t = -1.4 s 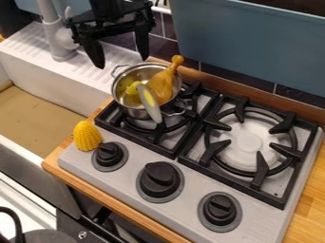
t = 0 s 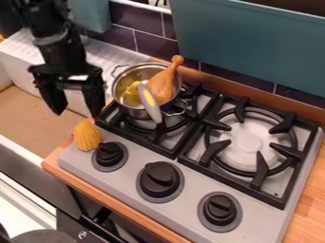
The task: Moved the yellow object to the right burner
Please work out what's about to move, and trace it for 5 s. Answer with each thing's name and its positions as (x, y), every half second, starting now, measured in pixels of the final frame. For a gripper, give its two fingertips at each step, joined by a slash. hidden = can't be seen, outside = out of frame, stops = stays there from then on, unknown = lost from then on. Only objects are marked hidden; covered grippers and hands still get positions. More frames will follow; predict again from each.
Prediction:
yellow toy corn: (87, 136) (87, 136) (88, 135) (90, 132) (92, 128) (118, 135) (146, 148) (203, 160) (251, 151) (264, 142) (259, 133)
black robot gripper: (59, 114)/(96, 118) (64, 128)/(101, 131) (68, 136)/(105, 138) (72, 135)/(106, 137) (77, 134)/(108, 136) (100, 142)/(136, 144) (127, 156)/(166, 156) (182, 168)/(223, 169) (231, 159)/(271, 159) (245, 150)/(282, 151) (241, 142)/(277, 141)

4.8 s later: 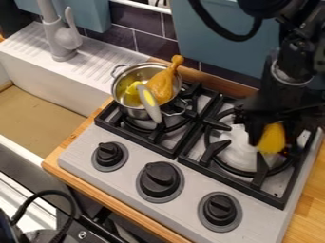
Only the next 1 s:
yellow toy corn: (272, 137) (247, 129) (245, 133)
black robot gripper: (253, 145)/(288, 146) (230, 138)/(265, 135) (223, 139)/(264, 137)

